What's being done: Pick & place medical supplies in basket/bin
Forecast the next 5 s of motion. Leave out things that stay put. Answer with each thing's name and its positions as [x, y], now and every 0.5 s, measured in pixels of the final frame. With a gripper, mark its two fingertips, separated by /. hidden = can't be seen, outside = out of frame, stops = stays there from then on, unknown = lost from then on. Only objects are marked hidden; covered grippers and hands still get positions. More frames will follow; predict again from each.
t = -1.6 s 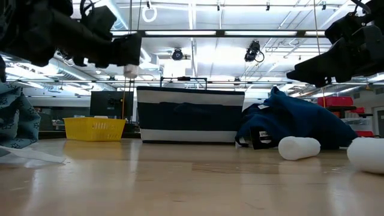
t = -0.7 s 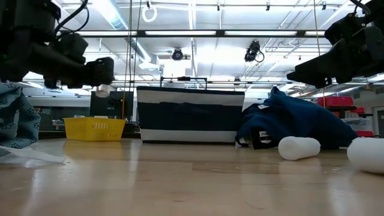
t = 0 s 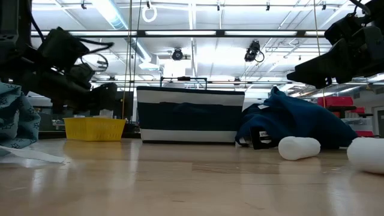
white gauze roll: [299, 148] [299, 148] [299, 148] [299, 148] [299, 148] [299, 148] [301, 148] [303, 147] [300, 139] [271, 72] [278, 18]
robot's left gripper: [105, 109]/[113, 107] [108, 105]/[126, 100] [122, 78]/[136, 72] [162, 40]/[169, 32] [176, 32]/[182, 25] [180, 41]/[178, 33] [180, 41]/[177, 32] [180, 42]/[177, 32] [180, 43]/[177, 34] stops
robot's right gripper: [295, 69]/[287, 76] [295, 69]/[287, 76] [298, 64]/[288, 72] [312, 33]/[293, 47] outside/[280, 19] [301, 86]/[275, 93] [308, 124]/[282, 126] [320, 158]/[292, 154] [304, 146]/[301, 146] [272, 92]/[268, 93] outside

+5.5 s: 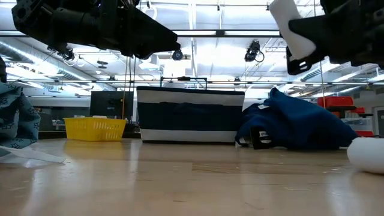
white gauze roll: [292, 27] [265, 41] [272, 68] hidden hidden hidden hidden hidden hidden hidden hidden
robot's left gripper: [180, 45]/[177, 36] [180, 45]/[177, 36] [180, 45]/[177, 36] [180, 46]/[177, 37] [180, 46]/[177, 37] [180, 47]/[178, 39] [180, 48]/[177, 39] [180, 49]/[177, 40] [179, 53]/[177, 45] stops
robot's right gripper: [288, 28]/[285, 30] [259, 42]/[259, 44] [268, 70]/[269, 70] [282, 91]/[283, 91] [285, 115]/[287, 115] [283, 116]/[290, 116] [281, 115]/[290, 114] [274, 113]/[286, 112] [259, 90]/[269, 93] [254, 64]/[250, 70] [299, 89]/[282, 102]

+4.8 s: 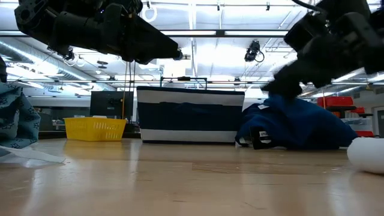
white gauze roll: [370, 155] [370, 155] [370, 155] [371, 158] [364, 157] [330, 99] [297, 42] [293, 19] [310, 19] [294, 42] [274, 65]
robot's right gripper: [275, 76]/[262, 87] [336, 54]/[314, 79] outside/[380, 109] outside outside/[382, 169] [378, 161]/[373, 161] [279, 80]/[275, 82] outside [311, 14]/[307, 17] [276, 42]/[276, 43] [271, 70]/[272, 71]

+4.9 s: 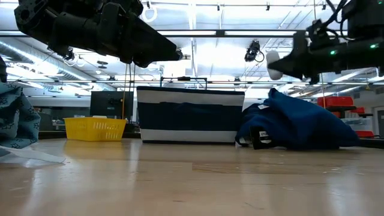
robot's left gripper: [179, 56]/[176, 46] [179, 56]/[176, 47] [179, 56]/[176, 47] [179, 57]/[175, 48] [178, 58]/[175, 49] [178, 58]/[175, 50] [178, 60]/[175, 52] stops
robot's right gripper: [269, 67]/[269, 67] [286, 90]/[287, 90] [285, 106]/[287, 106] [285, 112]/[289, 112] [281, 112]/[292, 112] [261, 100]/[270, 103] [261, 68]/[255, 78] [318, 46]/[297, 63] outside/[366, 87] outside outside

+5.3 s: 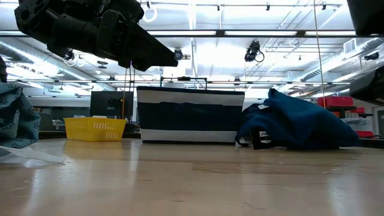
white gauze roll: hidden hidden [347, 137] [282, 14] hidden hidden [247, 5] [248, 65] hidden hidden hidden
robot's right gripper: outside outside [369, 152]/[360, 150] [262, 2]/[254, 8] outside outside outside [244, 68]/[245, 69] [269, 91]/[271, 91] [279, 110]/[281, 110] [275, 111]/[287, 109]

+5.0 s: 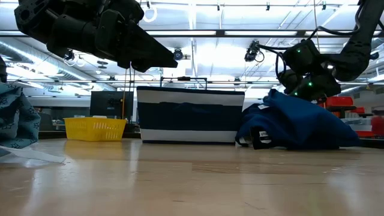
robot's right gripper: [275, 111]/[287, 109] [270, 106]/[284, 104] [243, 83]/[253, 80] [237, 73]/[244, 71] [277, 71]/[271, 66] [340, 88]/[325, 81] [362, 106]/[343, 99] [340, 104]/[325, 96] [323, 116]/[308, 104] [311, 146]/[299, 127] [306, 150]/[301, 138]

